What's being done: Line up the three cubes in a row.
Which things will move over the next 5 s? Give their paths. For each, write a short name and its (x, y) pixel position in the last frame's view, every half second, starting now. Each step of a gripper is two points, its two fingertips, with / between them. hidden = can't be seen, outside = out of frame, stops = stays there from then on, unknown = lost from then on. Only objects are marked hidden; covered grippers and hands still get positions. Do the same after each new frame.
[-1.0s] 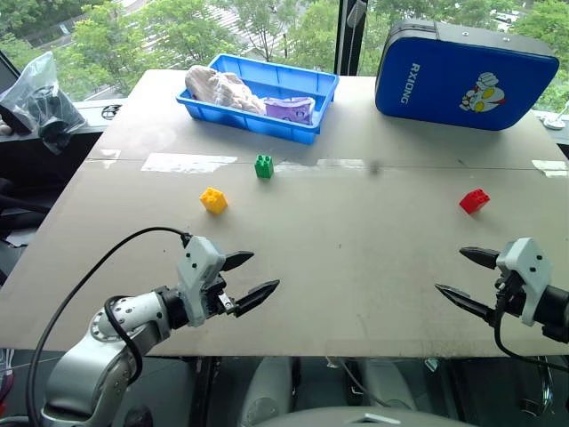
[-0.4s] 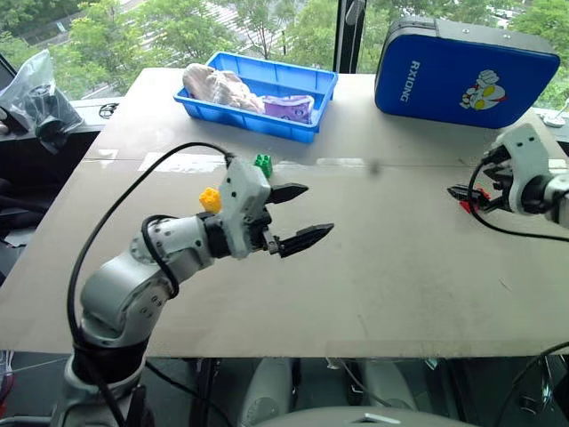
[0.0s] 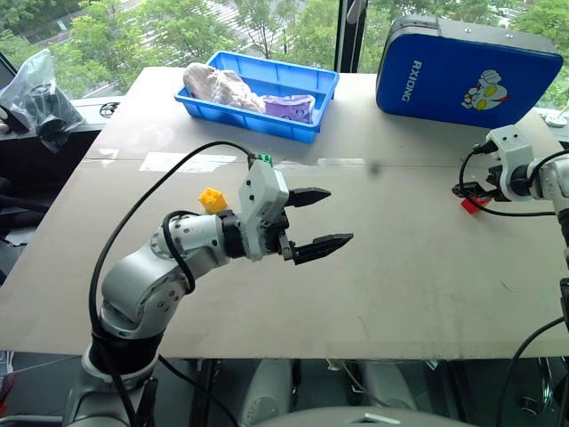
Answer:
red toy block: (474, 201) (474, 201) (474, 201) (392, 226) (379, 230) (379, 232) stops
green toy block: (263, 166) (263, 166) (263, 166) (259, 166) (259, 166) (259, 166) (260, 166) (263, 166) (265, 165) (279, 178) (306, 215)
left gripper: (332, 193)/(354, 235) (327, 195)/(351, 235) (332, 191)/(356, 233) (286, 227)/(307, 266) (274, 242)/(294, 284) (270, 241)/(290, 283) (256, 219)/(281, 248) (242, 156)/(269, 159) (258, 153)/(280, 157) (273, 173)/(291, 183) (304, 205)/(317, 226)
right gripper: (485, 177)/(452, 190) (485, 186)/(453, 201) (479, 193)/(463, 204) (392, 213)/(390, 235) (377, 216)/(379, 240) (375, 216)/(377, 243) (377, 202)/(376, 241) (411, 178)/(385, 226) (435, 187)/(399, 238) (441, 202)/(406, 253) (442, 232)/(413, 284)

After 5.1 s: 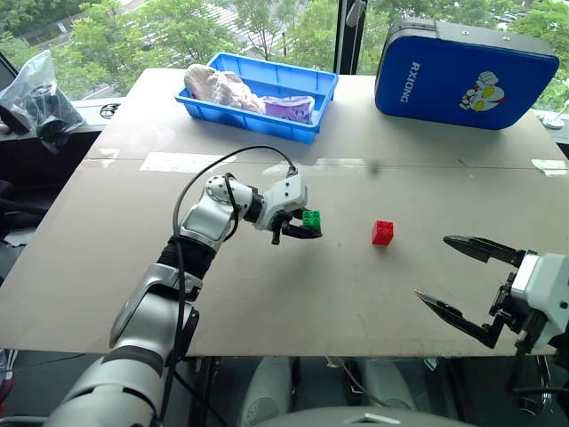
yellow toy block: hidden (213, 200) (213, 200) hidden (213, 200) (215, 200) (220, 199) (230, 204) (246, 215) (258, 224) (259, 222)
left gripper: (310, 212)/(322, 235) (314, 219)/(325, 242) (317, 218)/(325, 243) (294, 202)/(302, 230) (210, 173)/(240, 188) (207, 188)/(234, 204) (209, 192)/(231, 207) (225, 197)/(238, 211) (242, 205)/(250, 224) (255, 212)/(260, 234) (241, 208)/(253, 234)
right gripper: (443, 238)/(414, 290) (444, 241)/(418, 293) (442, 243)/(418, 296) (437, 244)/(413, 297) (420, 241)/(400, 294) (413, 244)/(394, 297) (414, 247)/(394, 300) (415, 248)/(396, 301) (418, 247)/(398, 301) (421, 246)/(401, 301) (430, 238)/(408, 289)

